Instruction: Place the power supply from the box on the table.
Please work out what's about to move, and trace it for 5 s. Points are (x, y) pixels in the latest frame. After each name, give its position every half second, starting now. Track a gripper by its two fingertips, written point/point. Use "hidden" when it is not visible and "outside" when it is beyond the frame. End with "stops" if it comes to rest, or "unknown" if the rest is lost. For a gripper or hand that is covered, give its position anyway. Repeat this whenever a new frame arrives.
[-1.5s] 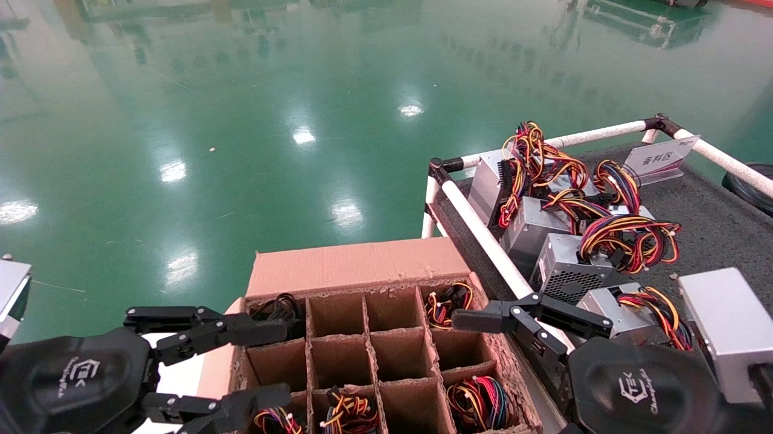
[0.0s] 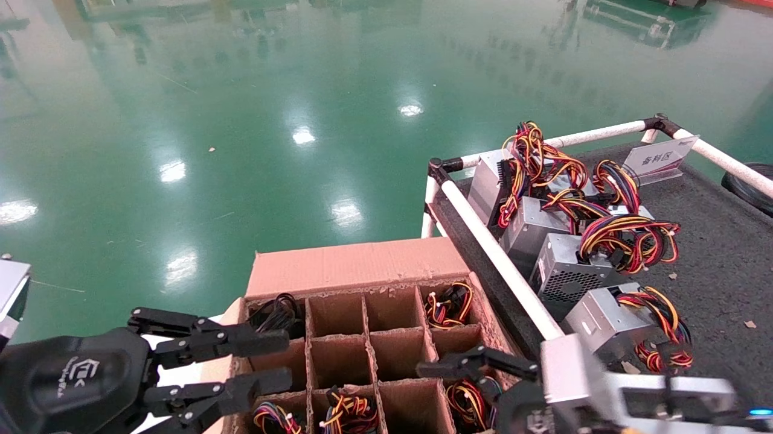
power supply with black cables: (277, 323) (277, 323) (277, 323) (277, 323) (277, 323) (277, 323) (276, 323) (273, 313) (343, 203) (431, 68) (636, 26)
robot's left gripper: (211, 381)/(212, 362) (205, 403)/(207, 344) (191, 428)/(197, 330) outside/(192, 326) stops
robot's right gripper: outside/(418, 364) (331, 410)/(352, 340) (292, 355)/(314, 297) (287, 350)/(304, 293) (275, 350)/(291, 294) (271, 334)/(285, 291) (272, 315)/(280, 294) (270, 273)/(272, 267) (279, 167)/(281, 164) outside outside

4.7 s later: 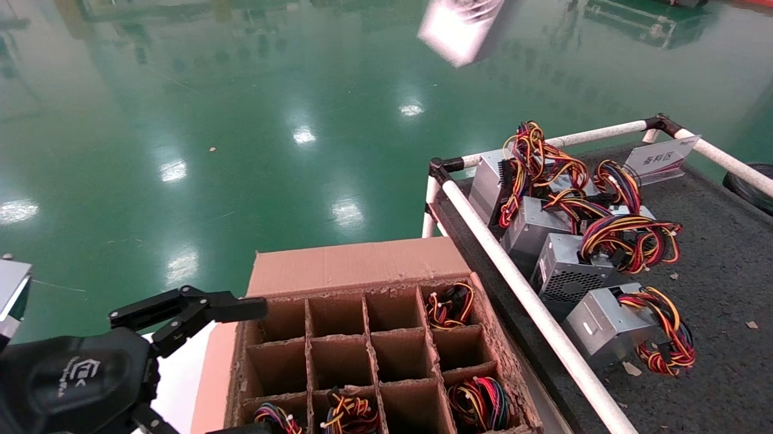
power supply with black cables: (466, 14) (749, 34) (751, 125) (766, 198) (738, 218) (710, 239) (693, 236) (667, 262) (668, 264) stops
robot's right gripper: outside outside outside outside outside outside (755, 141)/(757, 141) (712, 189)/(714, 188) (700, 211)/(702, 211) (697, 213)/(705, 211) (694, 216)/(716, 210)

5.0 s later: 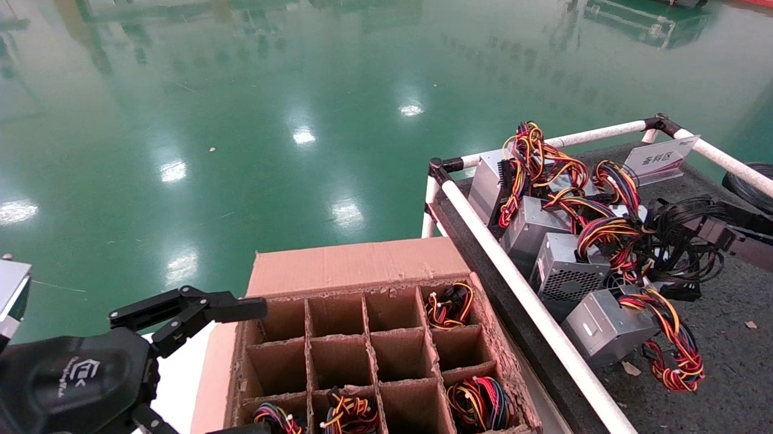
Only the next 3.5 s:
robot's right gripper: (694, 216)/(716, 210) (693, 222)/(729, 209) (708, 200)/(748, 186) (668, 191)/(701, 175) (586, 220)/(609, 194) (523, 269)/(540, 224) (472, 350)/(484, 275) outside/(450, 327)

